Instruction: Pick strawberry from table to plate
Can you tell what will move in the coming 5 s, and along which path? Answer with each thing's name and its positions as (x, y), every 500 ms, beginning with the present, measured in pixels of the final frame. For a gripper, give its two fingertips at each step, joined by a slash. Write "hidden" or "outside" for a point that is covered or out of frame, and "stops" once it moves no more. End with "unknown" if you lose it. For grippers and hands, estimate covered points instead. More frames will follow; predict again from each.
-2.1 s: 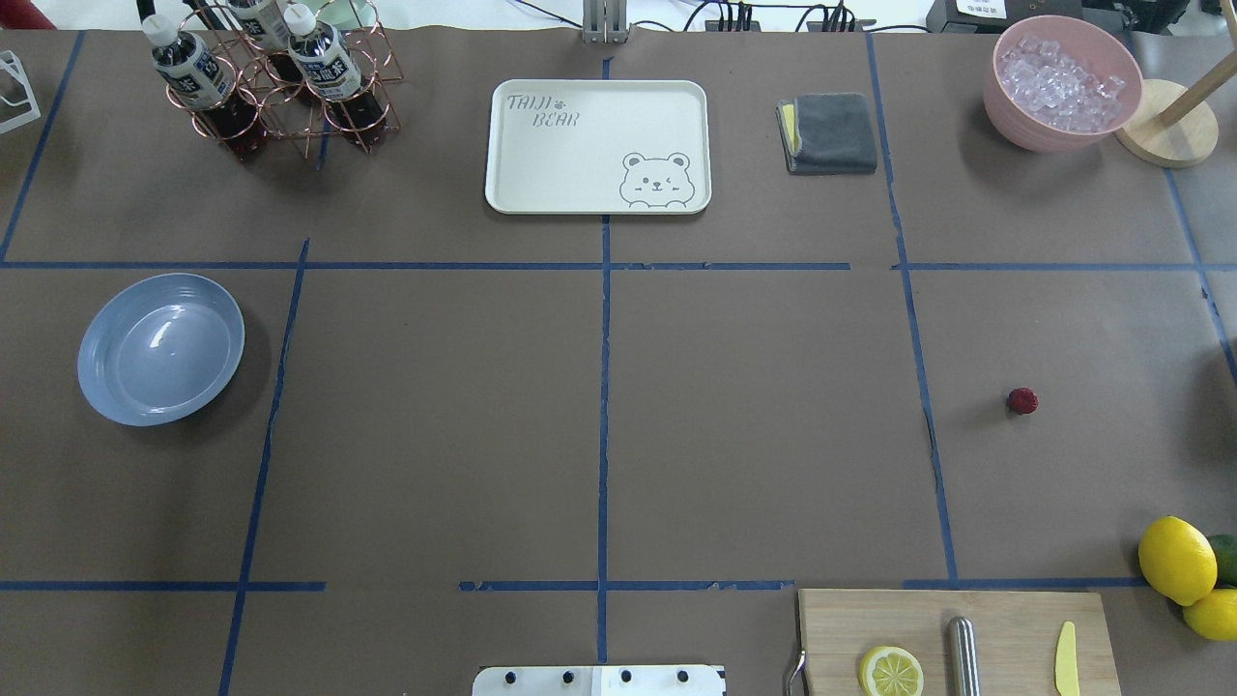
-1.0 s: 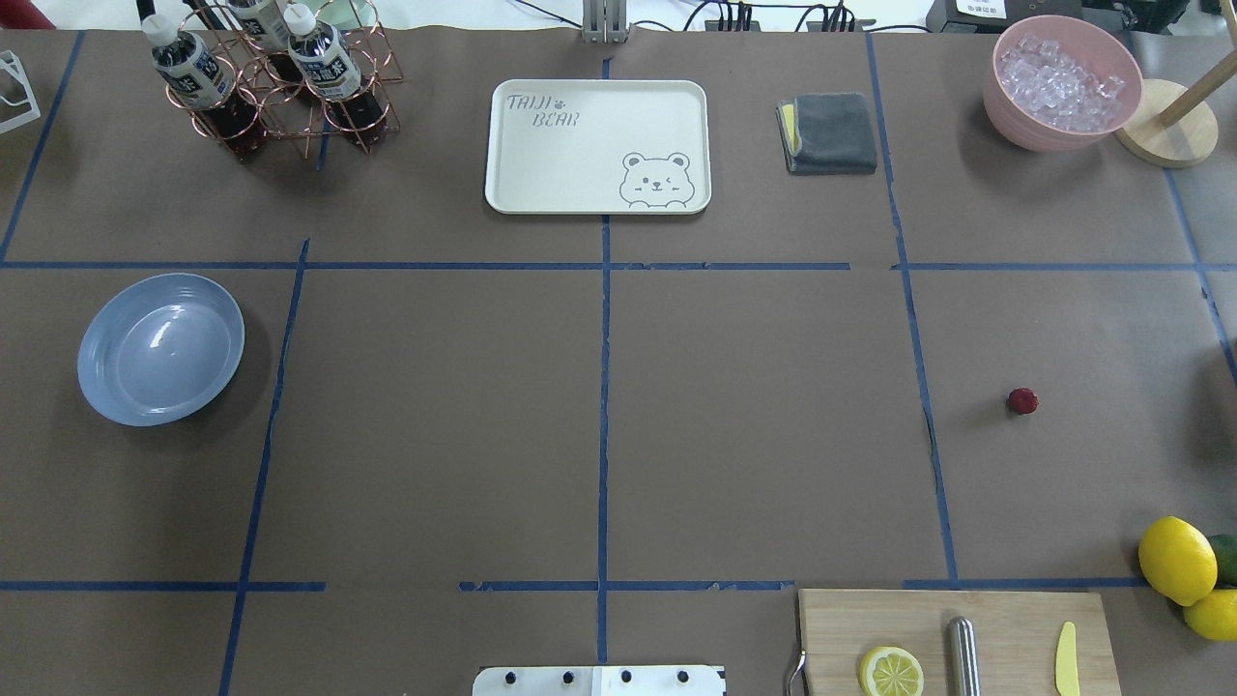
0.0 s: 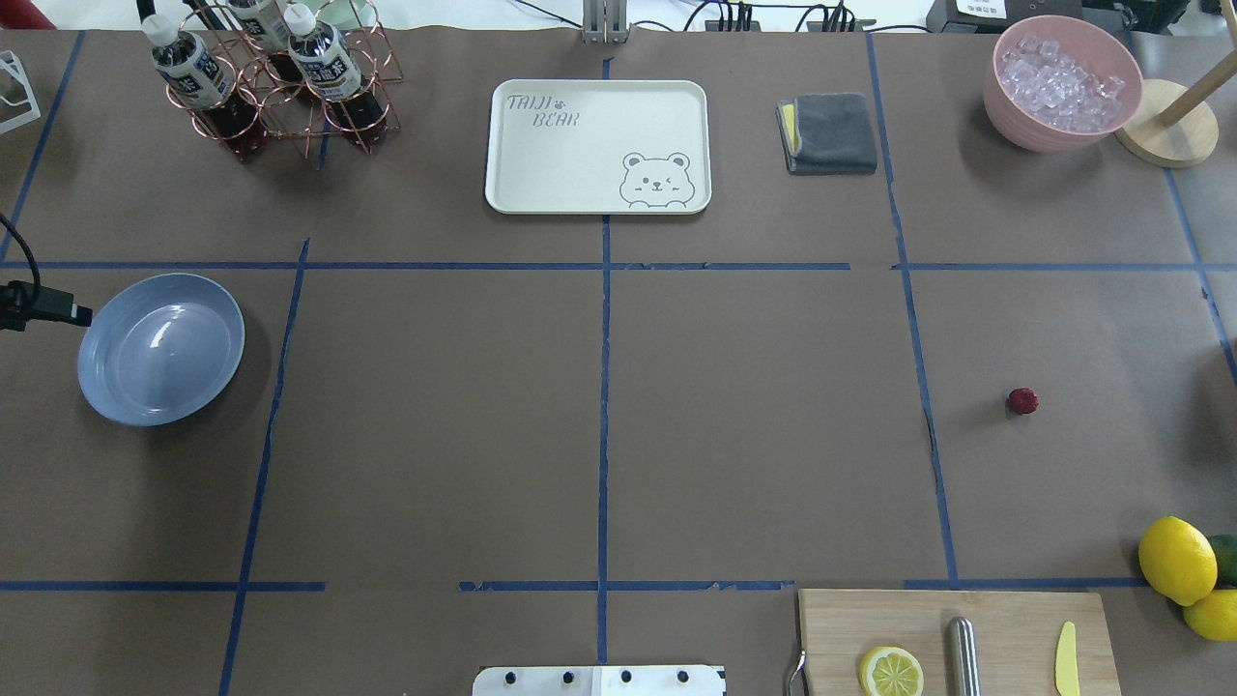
light blue plate: (160, 348) (160, 348) (162, 349) (177, 342) (226, 303) (275, 264) (514, 308) (592, 381) (599, 395) (605, 409) (609, 416)
robot's left gripper: (22, 318)/(83, 315) (61, 339)/(116, 337) (78, 345)/(115, 344) (97, 347)/(100, 347) (114, 347)/(116, 347) (190, 278)/(193, 277) (430, 335)/(432, 333) (516, 412)/(518, 411) (520, 435)/(534, 430) (446, 366)/(507, 338) (309, 251)/(391, 224)
robot's right gripper: outside outside outside outside outside outside outside outside outside outside (1137, 254)/(1203, 254)

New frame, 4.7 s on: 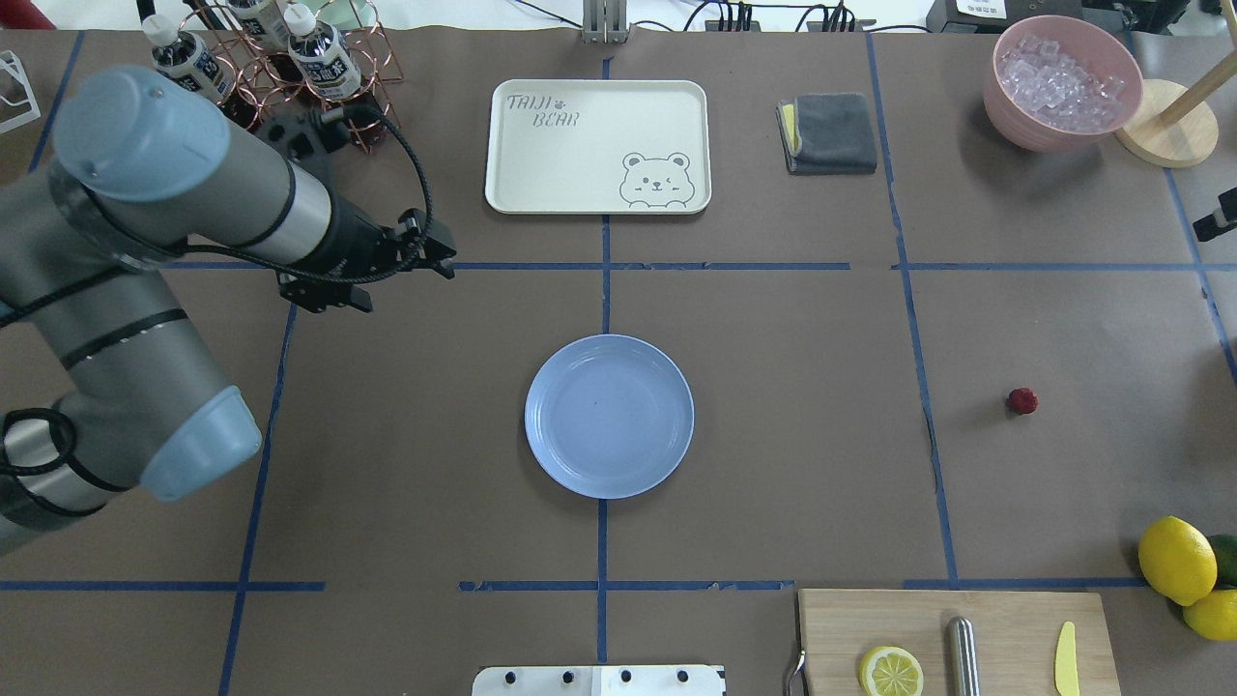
robot's left gripper: (382, 309)/(457, 279) (245, 219)/(332, 196) (163, 193)/(254, 179) (155, 191)/(246, 178) (155, 191)/(246, 178) (154, 192)/(245, 179) (145, 200)/(236, 187) (129, 206)/(220, 201) (35, 190)/(128, 202) outside outside
robot's right gripper: (1196, 233)/outside (1077, 290)/(1144, 289) (1008, 354)/(1074, 348) (987, 393)/(1053, 384) (995, 407)/(1056, 398) (1005, 404)/(1028, 401) (980, 379)/(1002, 375) (825, 325)/(849, 325) (660, 356)/(686, 359) (602, 399)/(627, 400) (593, 420)/(621, 421)

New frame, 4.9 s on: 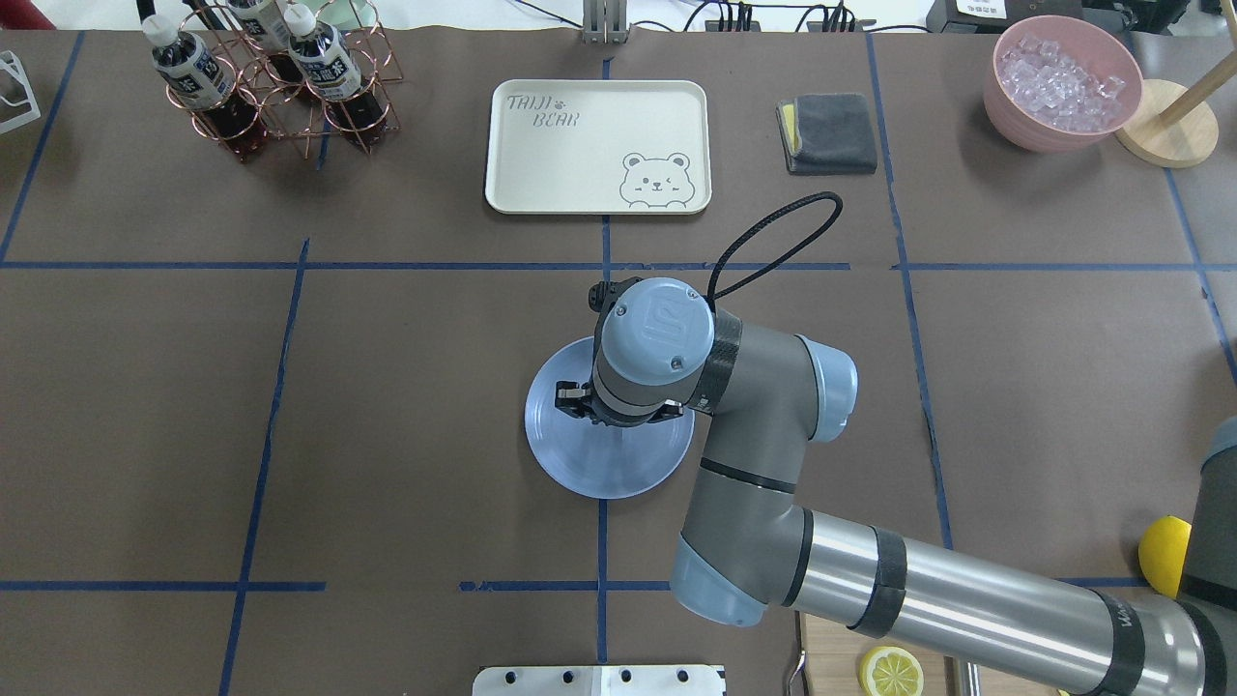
robot's right gripper: (595, 418)/(620, 419) (570, 408)/(634, 412) (660, 329)/(737, 329) (873, 259)/(953, 241) (1164, 261)/outside outside outside outside outside outside outside

